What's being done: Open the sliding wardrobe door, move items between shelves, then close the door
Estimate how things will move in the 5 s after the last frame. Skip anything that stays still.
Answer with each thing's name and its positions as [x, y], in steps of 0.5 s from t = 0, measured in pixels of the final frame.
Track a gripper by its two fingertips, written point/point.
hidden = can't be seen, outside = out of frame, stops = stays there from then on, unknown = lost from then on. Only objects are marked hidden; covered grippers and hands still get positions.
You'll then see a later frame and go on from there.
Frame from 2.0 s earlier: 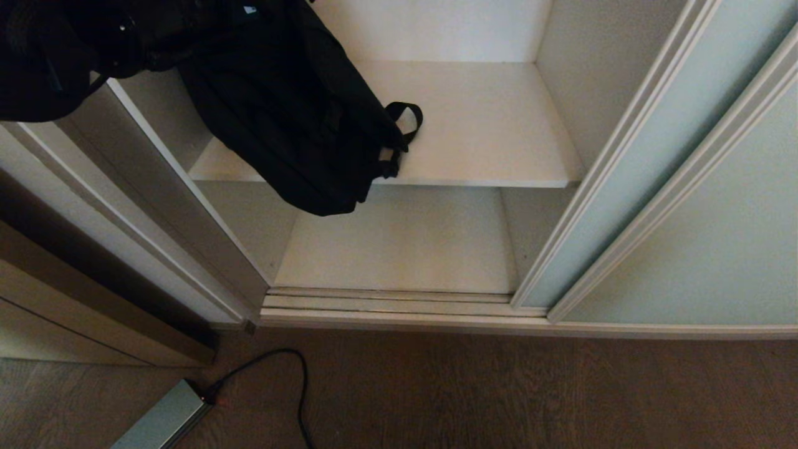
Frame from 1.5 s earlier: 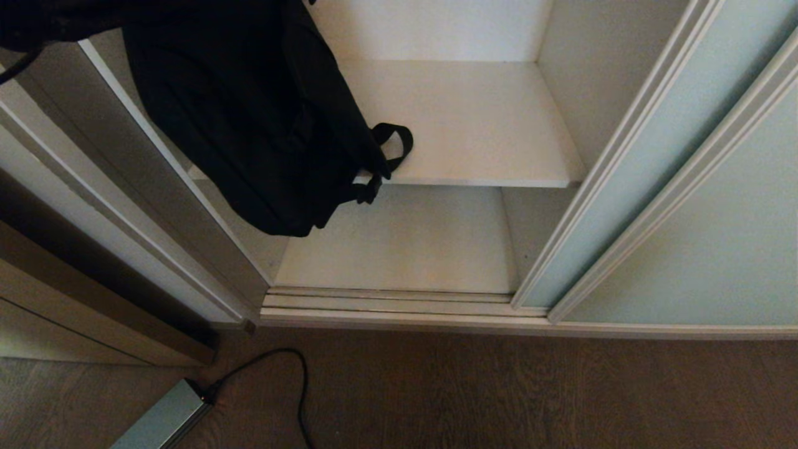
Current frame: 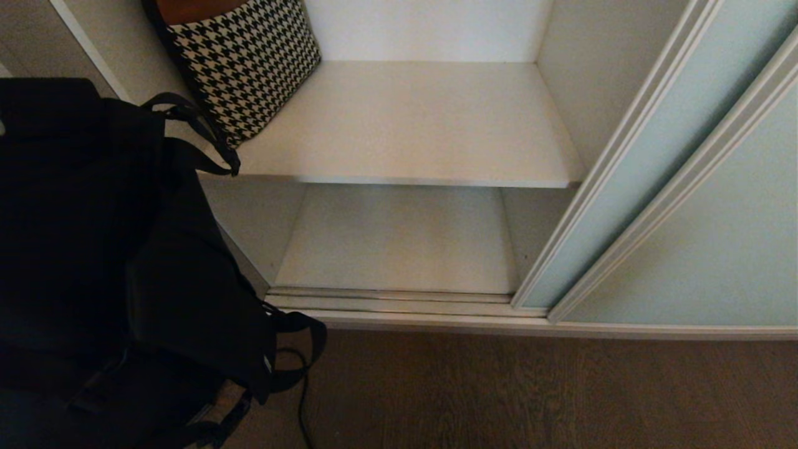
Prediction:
black shoulder bag: [110, 274] [116, 296] [123, 314] [128, 311] [133, 307] [137, 303] [143, 302] [163, 317] [201, 312] [239, 306] [261, 275]
black robot gripper: [2, 126]/[0, 152] [16, 175]/[16, 196] [30, 218]/[32, 235] [45, 223]/[48, 239] [59, 229]/[61, 246] [67, 236]/[70, 252] [81, 247]/[85, 262] [118, 274]/[121, 286] [162, 256]/[162, 268] [205, 235]/[204, 246] [231, 193]/[231, 204]

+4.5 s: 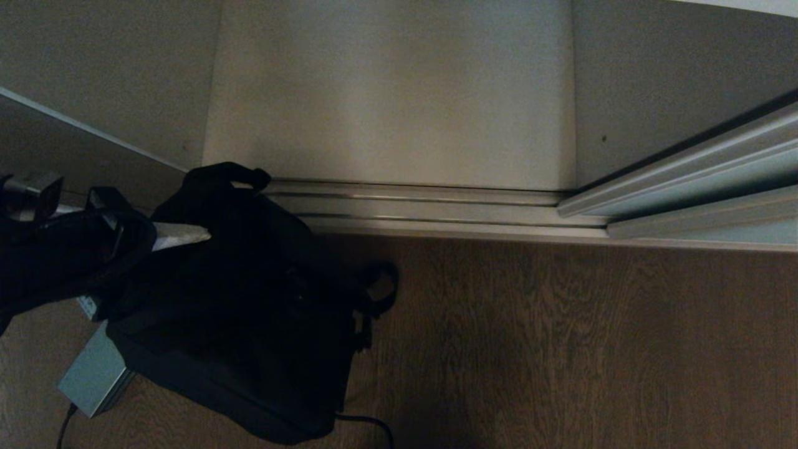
black shoulder bag: [242, 306] [262, 273] [283, 240] [298, 208] [286, 179] [265, 166] [258, 167] [258, 170] stops
black robot gripper: [208, 233]/[207, 244] [233, 190]/[232, 201] [258, 146]/[258, 158] [275, 104]/[277, 117] [260, 60]/[266, 74] [228, 35]/[243, 58] [213, 34]/[240, 70] [213, 42]/[251, 85] [225, 59]/[263, 104] [255, 92]/[275, 125] [275, 104]/[283, 130]

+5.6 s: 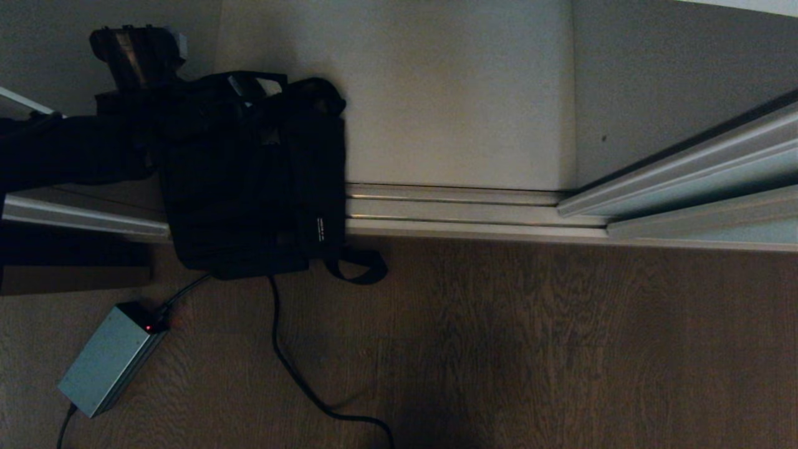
black shoulder bag: [257, 176] [259, 177] [259, 177] [259, 178] [260, 179] [262, 180] [264, 169] [268, 153] [274, 145] [276, 147] [274, 155]
black robot gripper: [281, 85]/[288, 105] [310, 125]/[306, 138] [319, 141]/[313, 152] [321, 146]/[315, 156] [319, 155]/[313, 165] [317, 161]/[311, 171] [306, 113]/[308, 122] [293, 64]/[301, 73] [290, 59]/[299, 68] [290, 63]/[299, 72] [287, 67]/[295, 76]

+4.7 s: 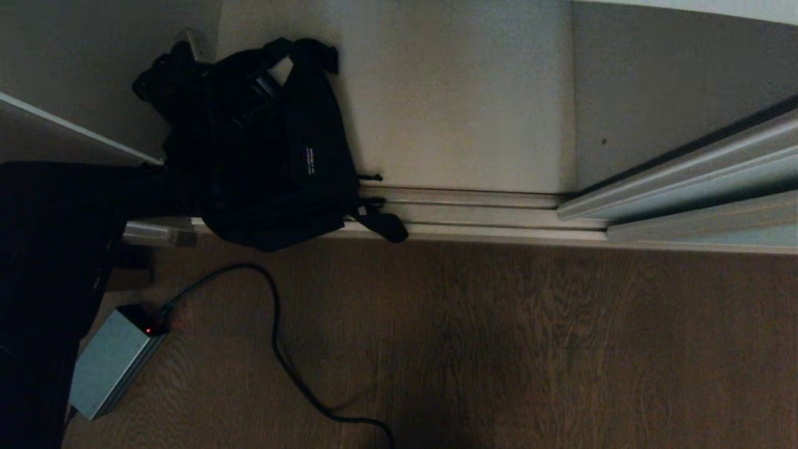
black robot gripper: [289, 62]/[298, 71] [285, 72]/[293, 80] [282, 74]/[290, 82] [281, 64]/[290, 73] [283, 62]/[292, 71] [285, 64]/[297, 74] [276, 63]/[307, 85] [256, 70]/[292, 107] [231, 86]/[258, 133] [238, 86]/[268, 132] [265, 82]/[304, 121]

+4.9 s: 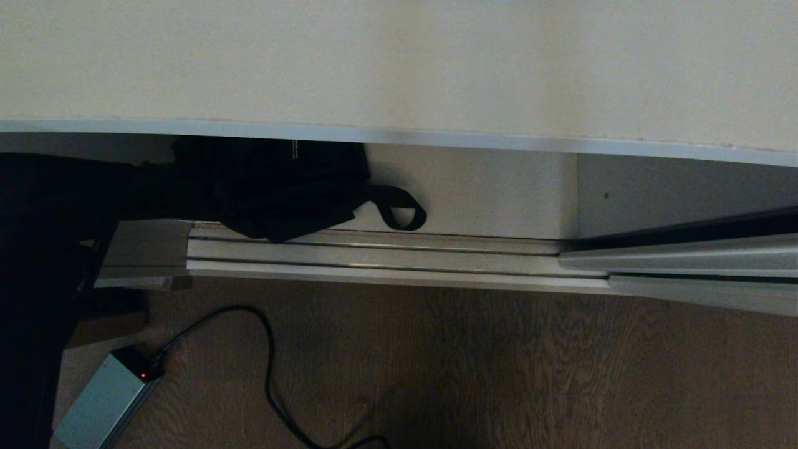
black shoulder bag: [279, 140] [279, 134] [279, 113] [279, 96] [279, 94] [279, 94] [279, 94] [280, 94] [280, 94] [281, 96] [292, 113]
black robot gripper: [258, 77]/[297, 117] [285, 94]/[322, 132] [307, 92]/[343, 131] [302, 98]/[334, 138] [302, 119]/[314, 162] outside outside outside outside outside outside

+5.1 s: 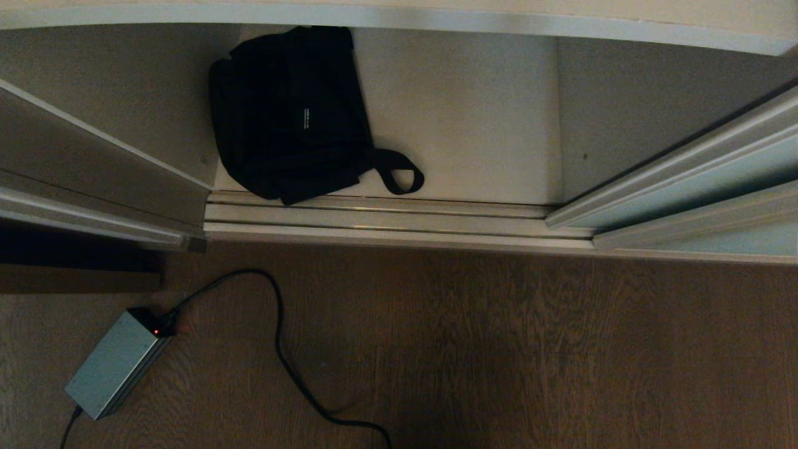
black shoulder bag: [293, 115] [307, 148] [318, 173] [325, 198] [332, 221] [335, 237] stops

